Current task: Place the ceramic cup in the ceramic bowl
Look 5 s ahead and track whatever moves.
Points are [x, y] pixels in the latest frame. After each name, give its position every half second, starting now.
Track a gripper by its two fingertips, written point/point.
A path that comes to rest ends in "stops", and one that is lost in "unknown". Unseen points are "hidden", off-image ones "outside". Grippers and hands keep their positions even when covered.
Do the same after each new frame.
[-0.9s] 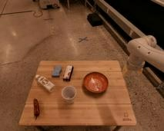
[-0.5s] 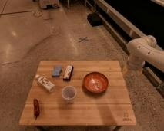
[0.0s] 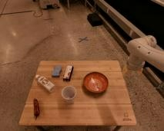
robot gripper: [123, 75]/[139, 73] [119, 76]/[134, 74] [114, 78]/[128, 74] [108, 80]/[120, 75] [97, 85]/[107, 78] [85, 90]/[94, 81] [78, 93]/[86, 83] [71, 96]/[79, 85] [68, 97]/[76, 86] [70, 98]/[77, 86] [70, 97]/[78, 86]

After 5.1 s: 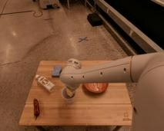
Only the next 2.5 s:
white cup: [69, 94] [69, 95] [70, 95] [74, 92] [79, 83] [87, 79]
robot gripper: [70, 97]/[79, 86] [71, 97]/[78, 87] [73, 94]/[76, 91] [77, 90]/[78, 88] [83, 80]/[84, 78] [91, 76]/[93, 74]

